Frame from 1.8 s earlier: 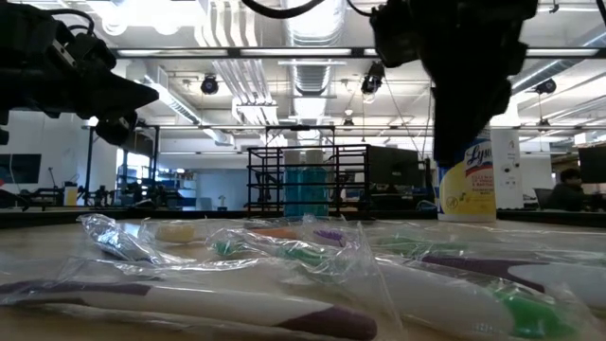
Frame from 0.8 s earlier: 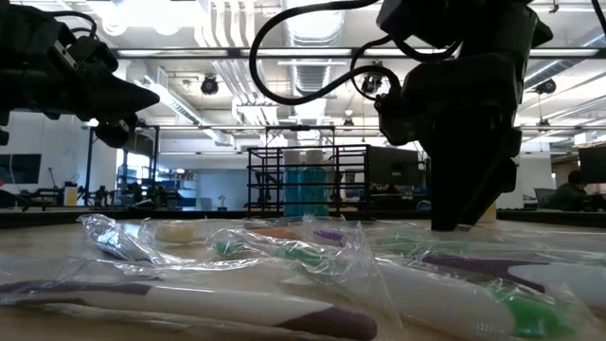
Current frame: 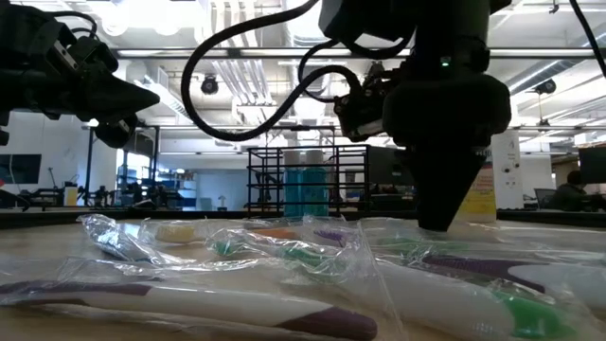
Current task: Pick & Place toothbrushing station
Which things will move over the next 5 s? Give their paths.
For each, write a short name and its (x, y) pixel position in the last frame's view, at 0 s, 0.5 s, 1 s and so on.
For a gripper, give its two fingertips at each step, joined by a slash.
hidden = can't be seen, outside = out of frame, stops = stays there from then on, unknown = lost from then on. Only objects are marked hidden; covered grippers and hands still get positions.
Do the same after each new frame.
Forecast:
wrapped blue and white toothbrush: (464, 229) (439, 55) (449, 4) (462, 19) (429, 17) (396, 15) (363, 13) (355, 60) (348, 106) (347, 139) (351, 152)
robot's right gripper: (422, 264)/(423, 262) (375, 45)/(375, 46) outside outside (462, 27)/(462, 28) (432, 9)/(431, 9) outside (352, 31)/(352, 31) (337, 75)/(337, 75) (335, 115)/(336, 115) (342, 131)/(342, 131)

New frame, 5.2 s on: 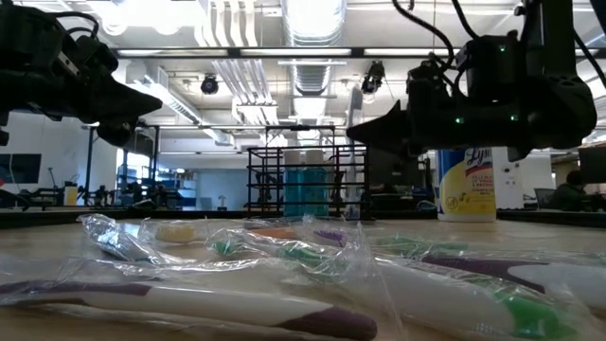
wrapped green and white toothbrush: (434, 247) (434, 247) (434, 247) (434, 247) (434, 247) (434, 248) (426, 229) (378, 102) (330, 31) (294, 28) (285, 27)
robot's left gripper: (155, 109)/(154, 109) (155, 109)/(154, 109) (155, 109)/(154, 109) (155, 110)/(154, 109) (155, 110)/(154, 109) (155, 110)/(154, 109) (155, 110)/(154, 110) (155, 106)/(155, 105) (160, 66)/(151, 56) (192, 34)/(174, 13) (239, 17)/outside
robot's right gripper: (345, 133)/(345, 134) (347, 115)/(349, 123) (377, 69)/(377, 80) (404, 29)/(398, 50) (369, 163)/(375, 176) (360, 243)/(365, 241) (373, 243)/(373, 242) (339, 64)/(339, 64) outside (290, 3)/(290, 3) outside

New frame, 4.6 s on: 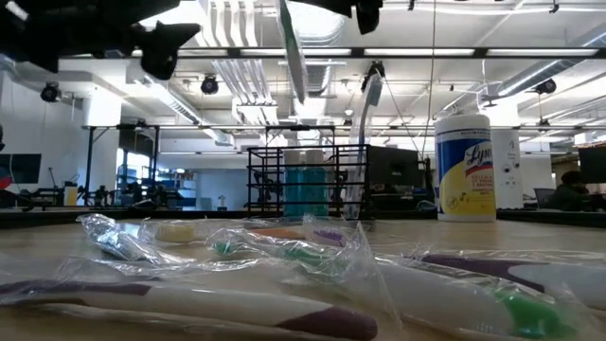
wrapped green and white toothbrush: (287, 27) (285, 27) (283, 27) (280, 30) (275, 51) (268, 83) (268, 115) (277, 145) stops
robot's left gripper: (199, 27)/(181, 7) (249, 22)/(239, 4) (280, 15)/outside (276, 1)/outside outside (252, 56)/(251, 54) (274, 94)/(273, 93) (284, 131)/(284, 131) (284, 136)/(283, 135) (284, 122)/(278, 111) (220, 61)/(198, 40)
robot's right gripper: outside outside outside outside outside (332, 22)/(333, 28) (381, 49)/(380, 53) stops

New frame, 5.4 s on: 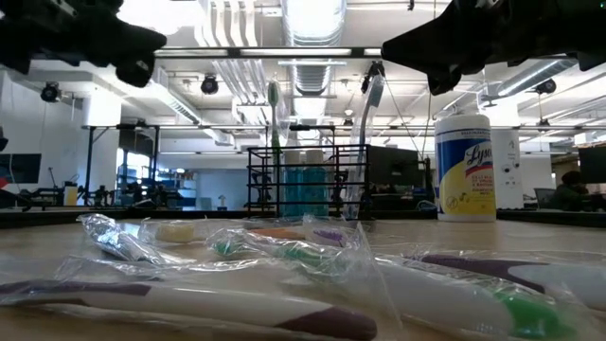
wrapped green and white toothbrush: (276, 150) (276, 149) (271, 150) (266, 151) stops
wrapped purple and white toothbrush: (475, 265) (475, 265) (475, 265) (475, 265) (475, 265) (471, 266) (471, 266) (471, 266) (471, 266) (484, 259) (492, 201)
robot's left gripper: (163, 46)/(161, 45) (148, 78)/(147, 78) (145, 81)/(145, 80) (145, 83)/(144, 82) (146, 86)/(145, 85) (147, 86)/(146, 86) (146, 91)/(145, 90) stops
robot's right gripper: (381, 51)/(380, 54) (381, 46)/(380, 51) (388, 75)/(388, 77) (374, 126)/(377, 136) (392, 205)/(394, 221) (383, 246)/(386, 254) (355, 184)/(369, 206) (358, 198)/(373, 222) (364, 233)/(376, 246) (414, 285)/(412, 279) (412, 233)/(411, 233)

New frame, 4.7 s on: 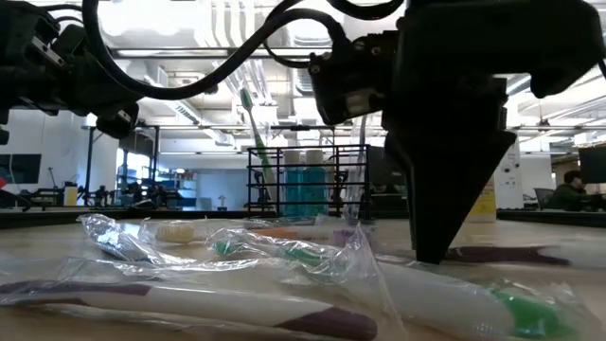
wrapped purple and white toothbrush: (492, 254) (491, 166) (490, 78) (493, 11) (502, 22) (469, 12) (450, 6) hidden (343, 40) (343, 95) (347, 128)
robot's right gripper: (426, 281)/(423, 278) (382, 109)/(382, 109) outside outside (502, 1)/(501, 2) (483, 19)/(483, 19) outside outside (346, 10)/(346, 10) (344, 52)/(344, 52) (342, 97)/(342, 97)

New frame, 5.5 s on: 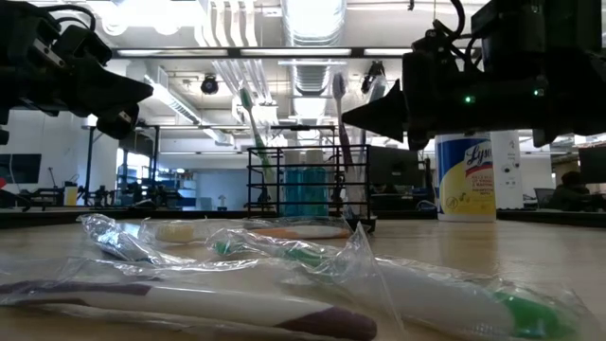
wrapped purple and white toothbrush: (347, 150) (346, 141) (345, 132) (345, 150) stops
robot's left gripper: (146, 98)/(145, 97) (146, 98)/(145, 97) (146, 98)/(145, 97) (146, 98)/(145, 97) (155, 107)/(155, 107) (164, 100)/(163, 99) (162, 107)/(161, 105) (160, 114)/(159, 113) (159, 120)/(158, 119) stops
robot's right gripper: (341, 119)/(341, 119) (341, 131)/(342, 131) (345, 90)/(346, 92) (368, 34)/(370, 43) (399, 13)/(394, 22) (310, 78)/(307, 78) (245, 120)/(239, 120) (238, 220)/(220, 212) (216, 192)/(206, 185) (225, 216)/(217, 208) (223, 221)/(217, 214)

